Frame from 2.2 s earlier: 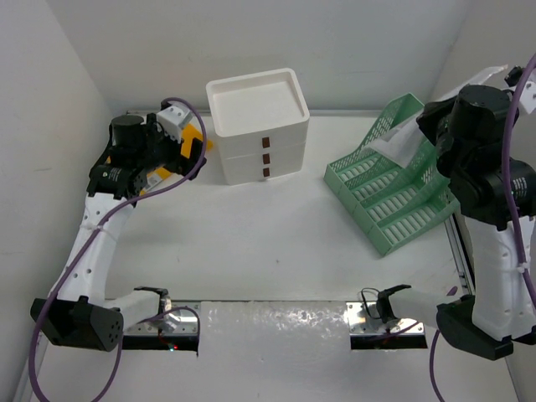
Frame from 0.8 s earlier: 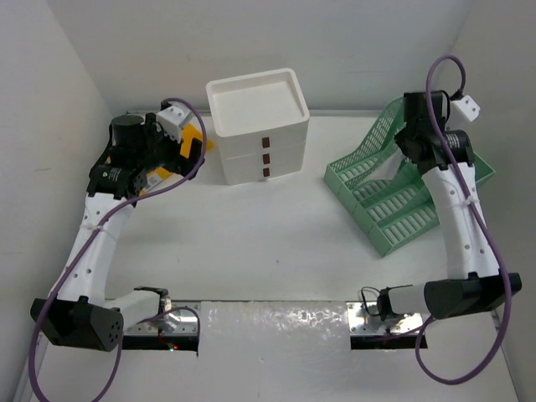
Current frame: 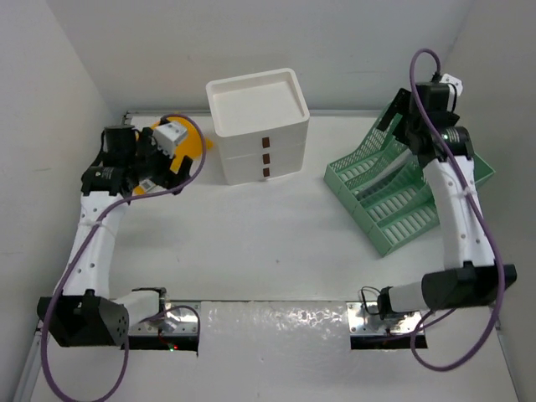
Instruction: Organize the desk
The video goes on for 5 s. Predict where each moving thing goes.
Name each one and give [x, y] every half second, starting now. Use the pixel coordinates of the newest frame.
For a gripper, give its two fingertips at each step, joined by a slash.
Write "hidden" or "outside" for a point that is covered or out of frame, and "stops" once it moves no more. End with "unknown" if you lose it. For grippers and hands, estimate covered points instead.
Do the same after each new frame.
orange folder: [162, 154] [162, 154] [158, 148] [142, 144] [144, 162] [150, 193] [152, 205] [152, 205] [159, 214] [175, 222] [209, 215]
robot's left gripper: [165, 158]/[190, 178] [136, 181]/[157, 191] [142, 174]/[155, 181] [145, 175]/[146, 176] [150, 199]/[152, 200] [150, 224]/[151, 225] [155, 245]/[155, 246] [155, 245]/[156, 246] [157, 246]/[158, 246] [153, 203]/[177, 225] [151, 195]/[178, 213]
robot's right gripper: [389, 123]/[421, 139] [368, 112]/[399, 113] [353, 131]/[374, 130] [353, 124]/[371, 123] [303, 152]/[315, 148] [232, 228]/[246, 220] [183, 225]/[200, 225] [177, 209]/[191, 215] [179, 211]/[180, 211] [195, 211]/[198, 211] [229, 214]/[232, 212]

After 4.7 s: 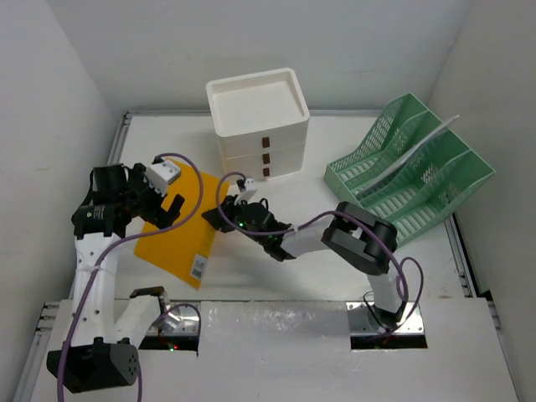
white document sleeve: [405, 159] [405, 159] [405, 159] [405, 159] [405, 159] [405, 159] [405, 159] [405, 159] hidden [389, 144] [389, 144]
orange folder: [183, 223] [228, 209] [260, 195] [259, 159] [320, 106] [424, 79] [458, 95] [465, 109] [454, 101] [458, 103] [456, 119]
robot's left gripper: [154, 192]/[180, 214] [148, 193]/[176, 211] [142, 191]/[172, 208] [142, 191]/[172, 206] [142, 188]/[173, 203] [147, 190]/[176, 205] [148, 194]/[177, 210] stops
robot's right gripper: [204, 214]/[207, 213] [248, 208]/[251, 206] [279, 205]/[283, 202] [277, 179]/[281, 175] [324, 95]/[331, 94] [438, 62]/[446, 65] [454, 109]/[459, 113] [438, 130]/[443, 133] [427, 125]/[432, 128] [435, 125]/[440, 129] [435, 142]/[440, 145]

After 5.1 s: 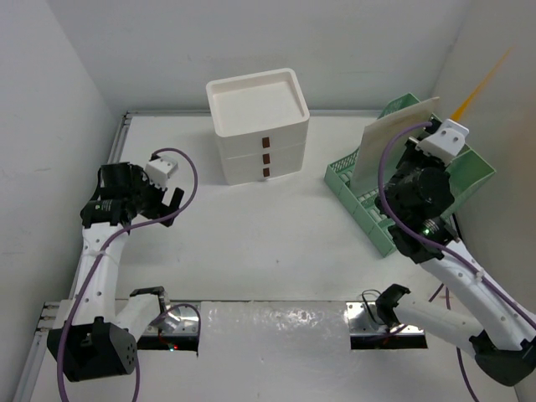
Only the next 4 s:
orange folder: [454, 122] [434, 140] [422, 153] [418, 153] [419, 152] [412, 163] stops
robot's left gripper: [151, 195]/[179, 211] [150, 194]/[178, 211] [148, 193]/[176, 210] [147, 193]/[176, 210] [148, 193]/[176, 209] [148, 193]/[176, 210] [146, 194]/[174, 211] [145, 213]/[174, 227] [135, 231]/[166, 241]
robot's right gripper: [433, 144]/[438, 147] [415, 159]/[420, 162] [405, 171]/[410, 173] [405, 166]/[409, 169] [403, 163]/[407, 166] [391, 155]/[421, 174] [314, 145]/[348, 125] [327, 250]/[353, 238] [334, 249]/[363, 246]

